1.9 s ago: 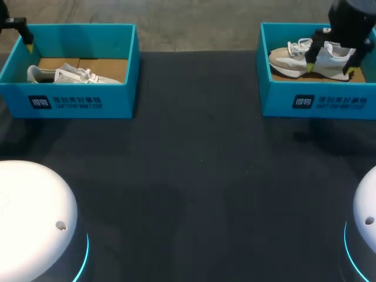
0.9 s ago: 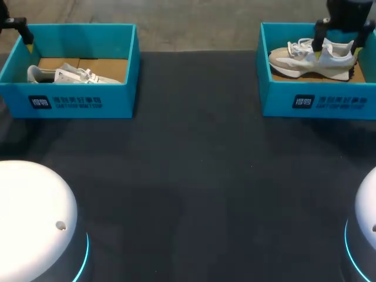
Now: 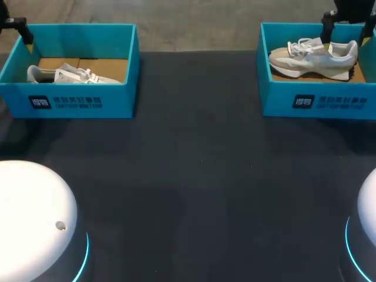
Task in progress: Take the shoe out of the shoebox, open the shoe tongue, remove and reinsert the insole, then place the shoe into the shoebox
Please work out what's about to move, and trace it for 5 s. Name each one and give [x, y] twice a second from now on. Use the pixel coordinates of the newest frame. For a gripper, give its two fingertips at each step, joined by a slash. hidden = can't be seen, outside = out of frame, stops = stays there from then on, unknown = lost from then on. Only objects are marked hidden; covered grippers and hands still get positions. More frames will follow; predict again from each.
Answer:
robot's right gripper: [328, 49]/[359, 44] [331, 47]/[362, 41] [334, 43]/[363, 37] [337, 45]/[364, 39] [340, 46]/[364, 41] [341, 46]/[363, 42] [343, 49]/[363, 46] [343, 54]/[362, 51] [343, 57]/[359, 56] [342, 61]/[359, 60] [342, 60]/[360, 60]

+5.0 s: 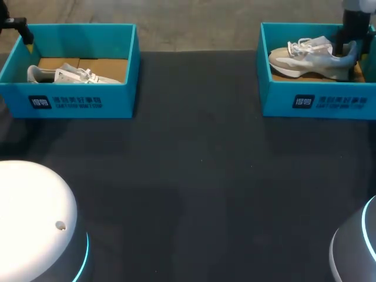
white and beige sneaker: [314, 59] [314, 59] [314, 59] [315, 56] [317, 51] [319, 46] [323, 35] [328, 20] [310, 32] [287, 51] [263, 70]
robot's right gripper: [342, 60]/[360, 60] [343, 62]/[363, 61] [341, 65]/[357, 64] [348, 65]/[353, 65] [350, 60]/[355, 59] [358, 47]/[364, 46] [368, 31]/[374, 31] outside [370, 10]/[375, 9] [345, 31]/[351, 30] [319, 71]/[325, 70]

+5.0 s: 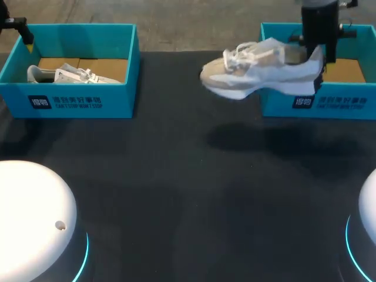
white and beige sneaker: [263, 70] [245, 92] [244, 98] [238, 119] [217, 148] [216, 161] [216, 173] [209, 179] stops
robot's right gripper: [319, 71]/[325, 70] [303, 95]/[309, 96] [301, 100]/[308, 100] [296, 121]/[303, 122] [271, 150]/[278, 151] [270, 163]/[275, 163] [269, 172]/[275, 173] [262, 178]/[268, 178] [259, 182]/[265, 182] [248, 177]/[274, 178] [239, 160]/[273, 162]

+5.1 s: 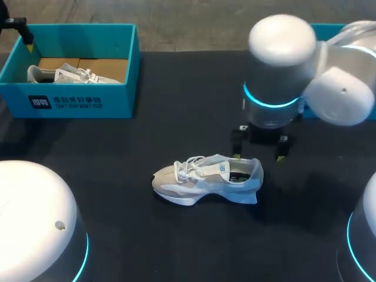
robot's right gripper: [241, 157]/[274, 158] [255, 156]/[286, 146] [262, 161]/[283, 143] [269, 163]/[288, 146] [272, 175]/[282, 150] [282, 175]/[286, 149] [276, 185]/[279, 156] [273, 189]/[276, 162] [276, 192]/[277, 165] [296, 194]/[296, 167] [299, 193]/[298, 167]

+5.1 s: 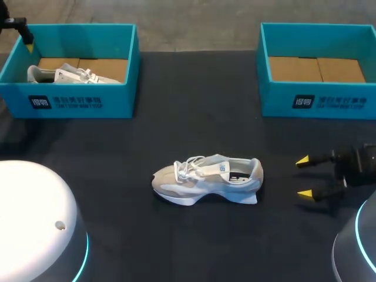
robot's left gripper: [29, 49]/outside [29, 49]/outside [29, 49]/outside [29, 49]/outside [29, 49]/outside [29, 49]/outside [29, 49]/outside [29, 49]/outside [29, 49]/outside [32, 49]/[1, 52] [62, 47]/[28, 54]
robot's right gripper: [298, 193]/[297, 167] [278, 194]/[277, 168] [264, 192]/[264, 168] [253, 193]/[254, 169] [248, 195]/[249, 172] [242, 195]/[244, 171] [238, 194]/[240, 170] [236, 194]/[237, 169] [236, 195]/[236, 172] stops

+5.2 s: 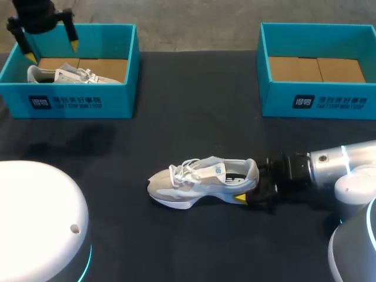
robot's left gripper: [73, 51]/[39, 61] [84, 55]/[53, 68] [91, 63]/[64, 78] [95, 81]/[76, 100] [113, 100]/[105, 122] [122, 113]/[134, 134] [128, 126]/[154, 139] [135, 144]/[171, 145] [145, 150]/[182, 150] [168, 157]/[204, 156] [191, 164]/[225, 162]

